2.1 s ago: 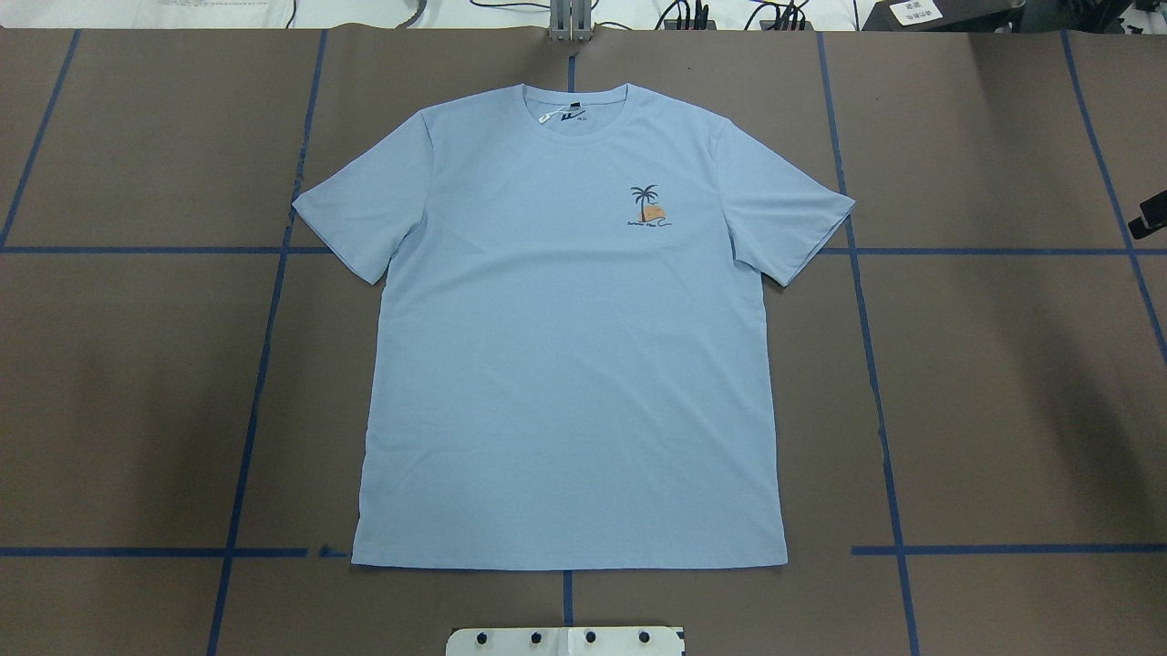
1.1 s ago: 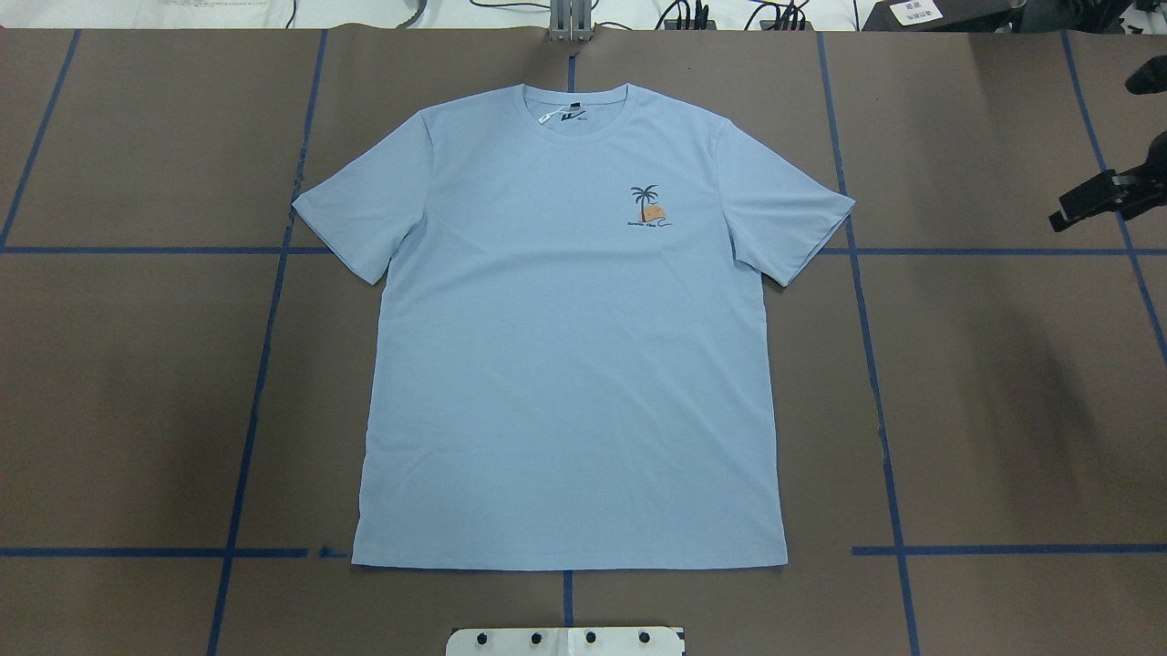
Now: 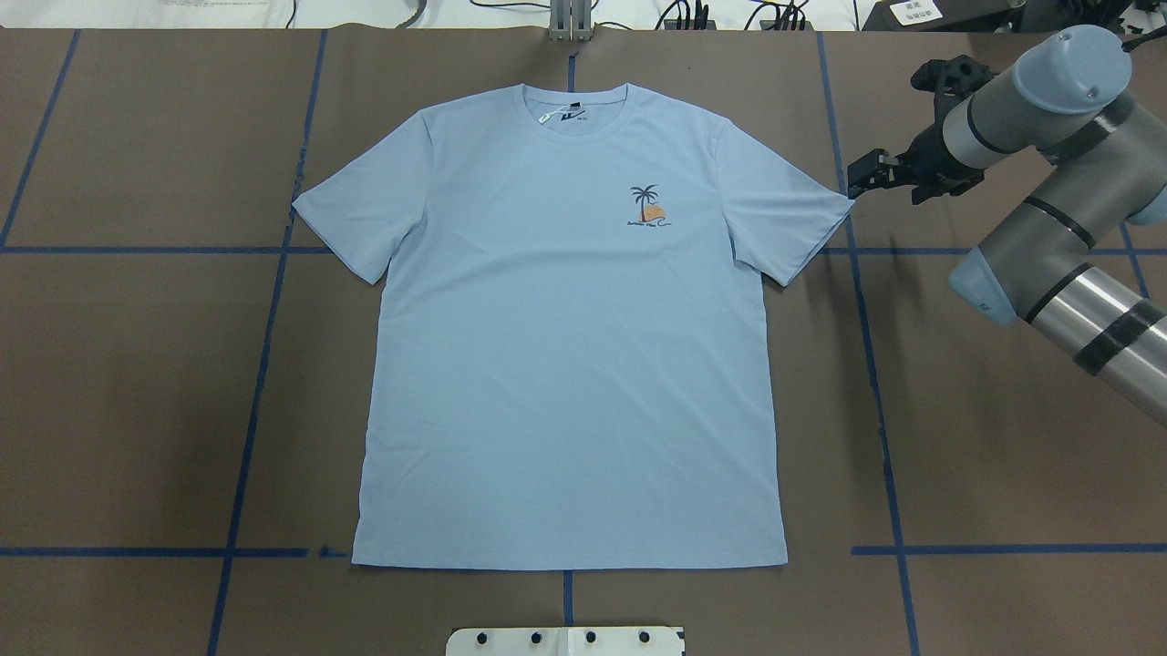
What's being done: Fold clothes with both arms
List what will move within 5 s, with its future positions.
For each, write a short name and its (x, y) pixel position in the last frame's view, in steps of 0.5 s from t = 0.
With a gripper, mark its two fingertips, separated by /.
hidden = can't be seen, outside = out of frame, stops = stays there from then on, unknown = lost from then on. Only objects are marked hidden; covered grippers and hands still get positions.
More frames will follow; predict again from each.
robot's left gripper: outside outside outside outside outside outside outside outside outside/(26, 150) (55, 135)/(111, 135) (169, 164)/(226, 160)
robot's right gripper: (850, 195)/(909, 199) (834, 205)/(888, 207) (835, 206)/(874, 208) (830, 205)/(866, 206) (836, 200)/(837, 200) (749, 182)/(749, 182) (678, 170)/(679, 170) (628, 172)/(659, 178) (628, 159)/(689, 173) (675, 135)/(736, 150) (728, 154)/(789, 167)

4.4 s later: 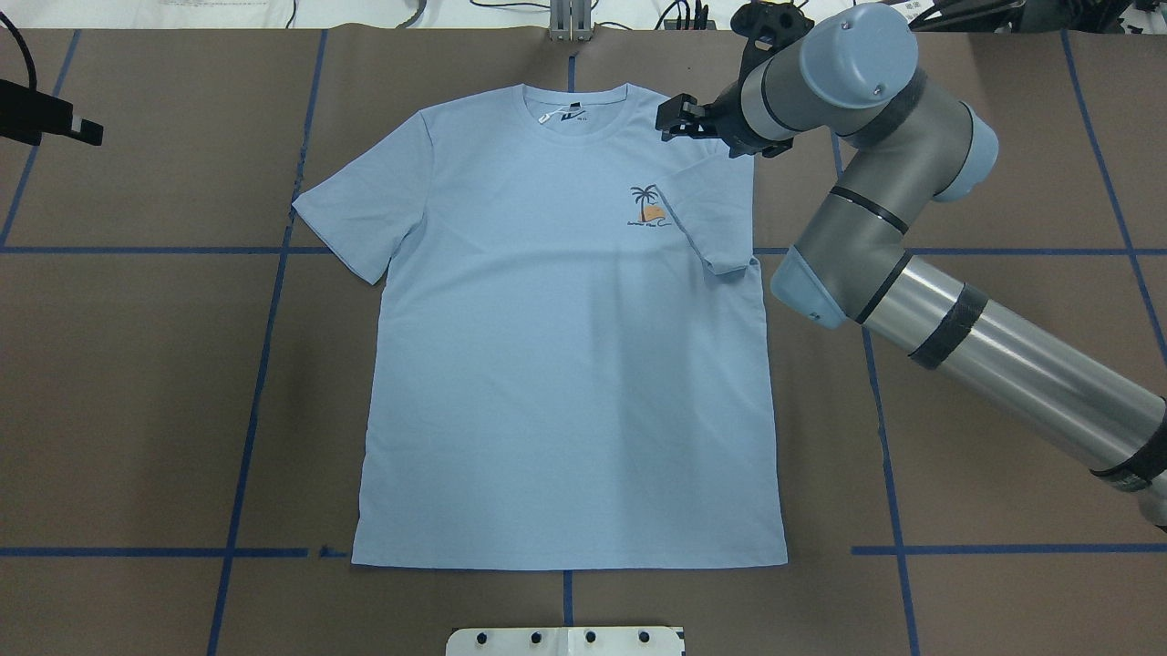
robot's left gripper: (44, 138)/(101, 139) (146, 160)/(202, 157) (221, 179)/(273, 177) (259, 194)/(307, 189) (284, 202)/(328, 198) (288, 207)/(327, 204) (288, 209)/(323, 207) (290, 210)/(322, 208) (316, 203)/(318, 203) (359, 174)/(360, 174) (437, 191)/(439, 191)
robot's right gripper: (668, 136)/(729, 151) (718, 150)/(779, 163) (761, 171)/(823, 184) (768, 175)/(830, 188) (769, 177)/(830, 190) stops

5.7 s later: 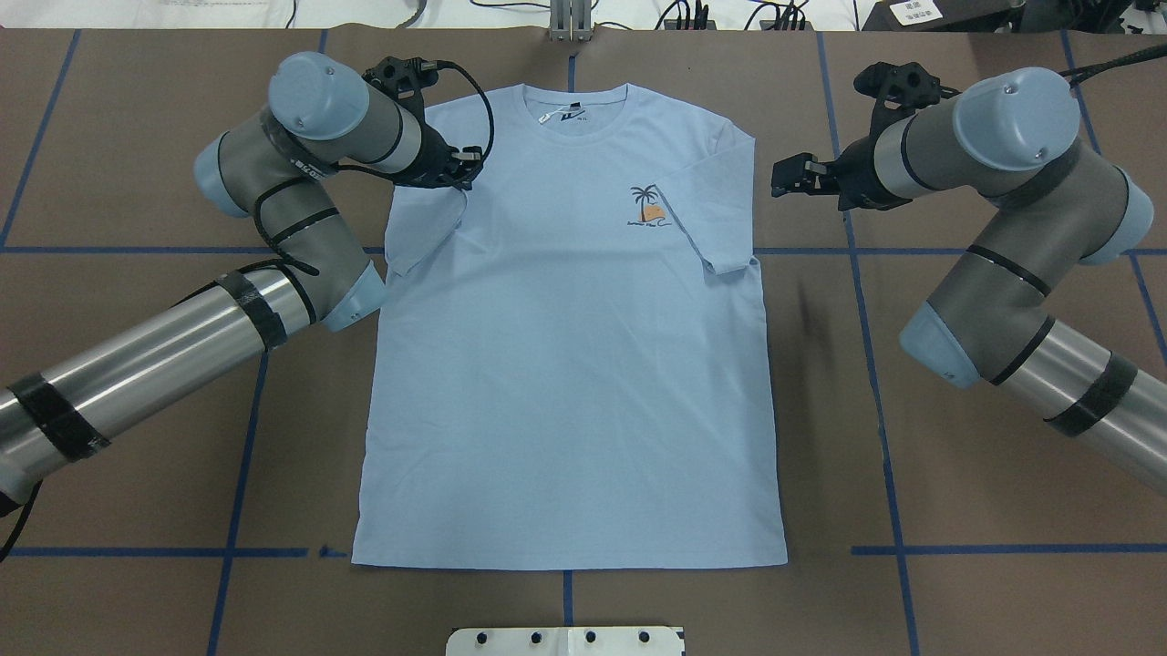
robot's left gripper: (466, 187)/(468, 187) (462, 197)/(493, 191) (419, 231)/(470, 217) (418, 265)/(468, 249) (417, 299)/(467, 278) (414, 315)/(463, 294) (414, 321)/(463, 300) (410, 323)/(459, 303) (410, 327)/(459, 303) (422, 370)/(477, 339) (394, 487)/(457, 453)
robot's right gripper: (774, 190)/(835, 202) (758, 192)/(819, 205) (706, 267)/(767, 288) (684, 403)/(747, 430) (717, 488)/(780, 521) (737, 540)/(797, 572) (750, 551)/(804, 581) (766, 557)/(795, 573) (785, 565)/(785, 565) stops

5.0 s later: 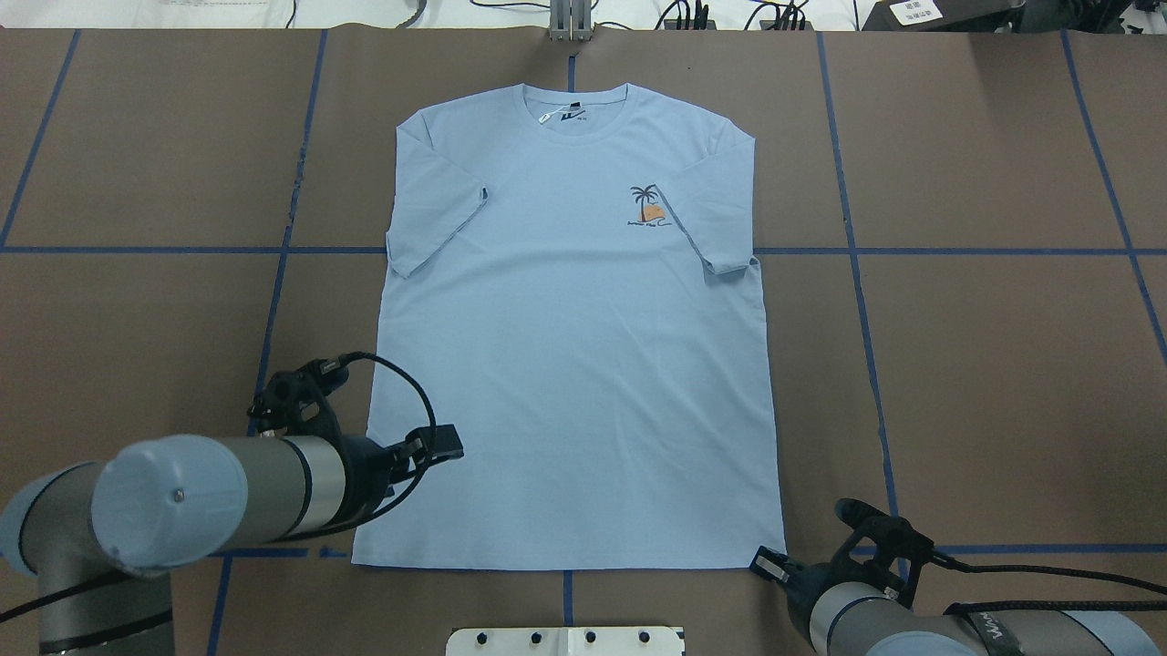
light blue T-shirt: (573, 332) (573, 332) (573, 332) (573, 332) (573, 332) (573, 345) (574, 367) (572, 360) (571, 312) (570, 272) (567, 255)
robot's left gripper: (398, 479)/(461, 445) (359, 562)/(420, 530) (344, 570)/(401, 541) (345, 571)/(394, 548) (363, 563)/(381, 554) (378, 566)/(379, 566) (368, 608)/(368, 608) (390, 572)/(391, 572) (408, 423)/(409, 423) (398, 283)/(398, 282) (369, 194)/(369, 194)
robot's right gripper: (782, 564)/(782, 564) (782, 565)/(782, 565) (783, 564)/(783, 564) (783, 563)/(783, 563) (783, 563)/(783, 563) (785, 563)/(785, 563) (807, 578)/(807, 578) (791, 513)/(791, 513) (762, 375)/(762, 375) (762, 250)/(762, 250) (755, 176)/(755, 176)

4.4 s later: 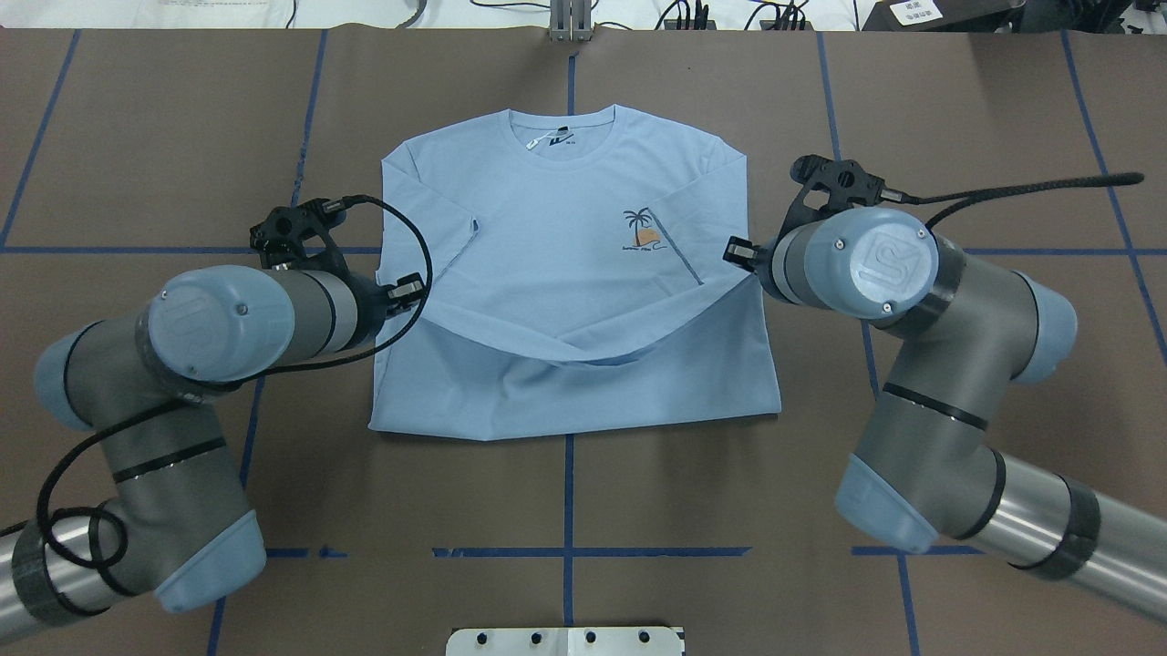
light blue T-shirt: (571, 275) (567, 258) (564, 240) (563, 234) (567, 226) stops
robot's left gripper: (402, 302)/(403, 302) (370, 203)/(371, 203) (371, 173)/(371, 173) (378, 170)/(379, 170) (376, 172)/(377, 172) (374, 174)/(378, 173) (373, 160)/(402, 147) (394, 152)/(418, 138) stops
robot's right gripper: (761, 267)/(761, 267) (755, 185)/(755, 185) (737, 154)/(737, 154) (733, 147)/(733, 147) (756, 128)/(756, 128) (755, 129)/(755, 129) (729, 128)/(751, 133) (727, 221)/(759, 231) (743, 278)/(779, 294) (738, 294)/(775, 311) (743, 301)/(775, 316)

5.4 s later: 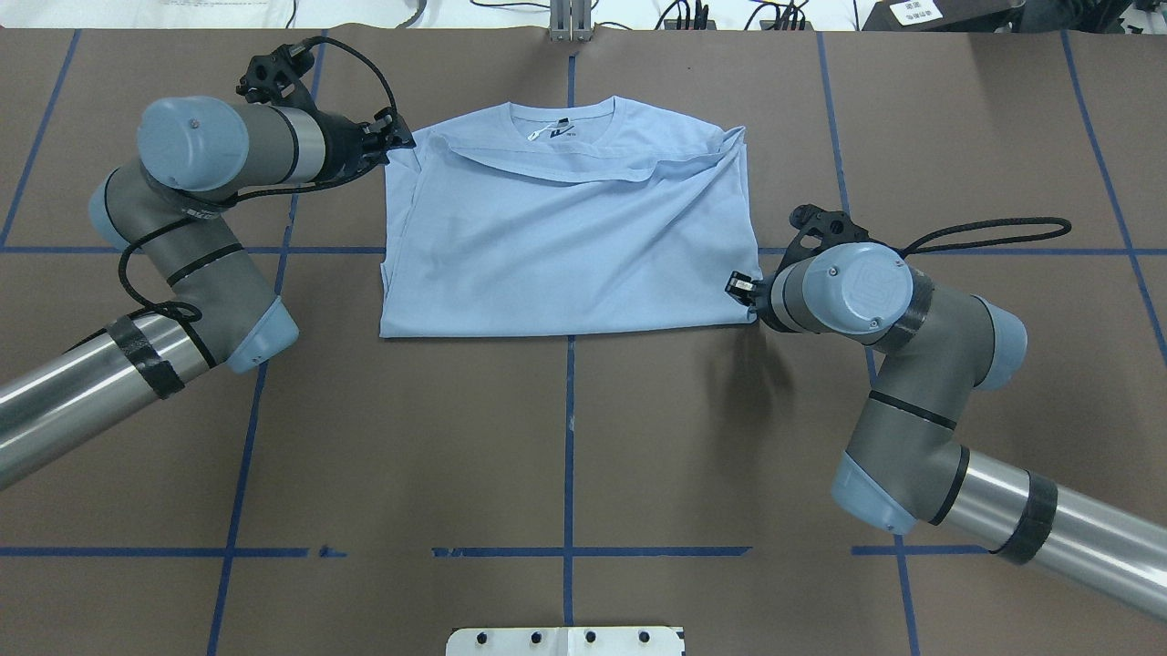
light blue T-shirt: (571, 222) (594, 245) (629, 295) (652, 369) (669, 434) (667, 437) (667, 437) (668, 437) (669, 437) (634, 414) (591, 366)
robot's left gripper: (388, 158)/(412, 142) (402, 157)/(426, 142) (434, 203)/(475, 171) (450, 241)/(492, 200) (444, 306)/(492, 266) (443, 382)/(498, 344) (439, 424)/(488, 390) (441, 425)/(480, 398) (450, 404)/(460, 397) (431, 335)/(431, 334) (428, 220)/(429, 219)
robot's right gripper: (754, 306)/(756, 307) (773, 325)/(775, 325) (788, 425)/(790, 426) (774, 562)/(776, 563) outside (740, 587)/(807, 620) (702, 485)/(775, 521) (700, 475)/(772, 510) stops

